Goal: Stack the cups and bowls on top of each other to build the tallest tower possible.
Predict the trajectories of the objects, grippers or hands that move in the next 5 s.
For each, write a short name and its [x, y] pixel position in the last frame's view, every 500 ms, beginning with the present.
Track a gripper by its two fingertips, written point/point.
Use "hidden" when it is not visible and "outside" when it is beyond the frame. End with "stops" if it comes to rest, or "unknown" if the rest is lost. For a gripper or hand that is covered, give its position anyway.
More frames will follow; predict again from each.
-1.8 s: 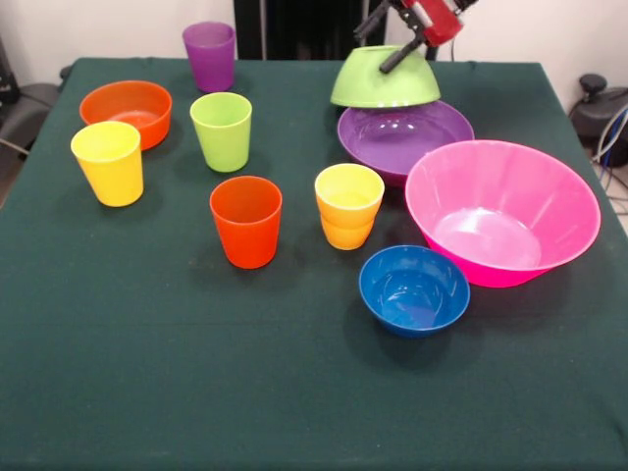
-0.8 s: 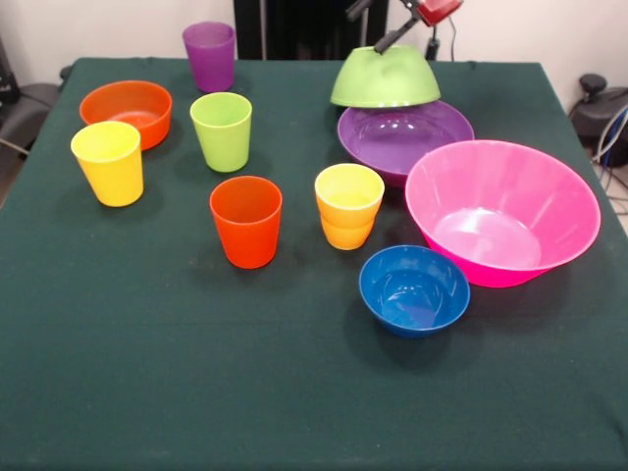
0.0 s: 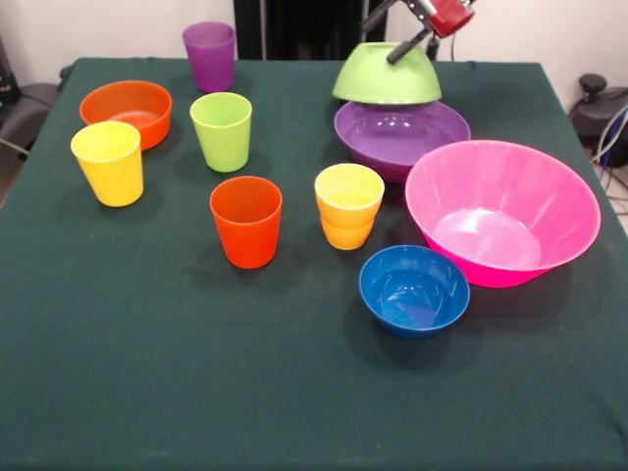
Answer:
green bowl: [387, 75] [395, 71] [398, 70] stops
purple bowl: [401, 139] [397, 140] [395, 140] [395, 140] [395, 140] [397, 137] [390, 135] [380, 138] stops
gripper: [390, 58]/[370, 34] [408, 59]/[387, 37] [444, 70]/[420, 52] [453, 70]/[427, 55] [436, 53]/[411, 39] [433, 66]/[408, 53] [439, 73]/[413, 63] [444, 62]/[417, 53] [447, 53]/[421, 45] [450, 50]/[424, 42] [470, 46]/[444, 40]

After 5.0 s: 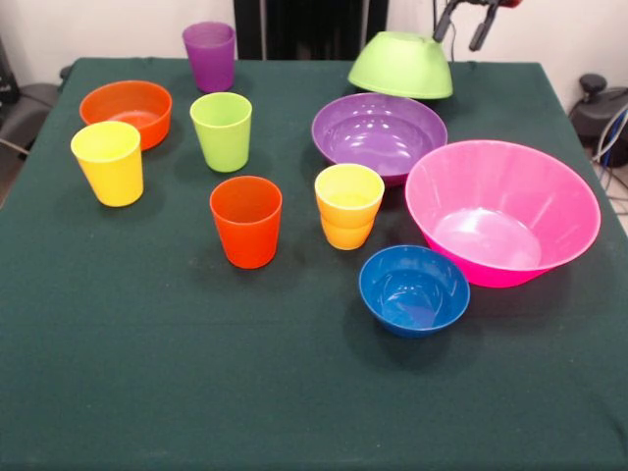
gripper: [466, 49]/[439, 42] [483, 37]/[456, 31] [487, 40]/[462, 33] [490, 62]/[467, 54] [490, 73]/[468, 65] [474, 83]/[455, 74] [474, 84]/[454, 74] [474, 85]/[454, 75] [474, 85]/[454, 75] [475, 83]/[455, 73] [480, 66]/[461, 56]

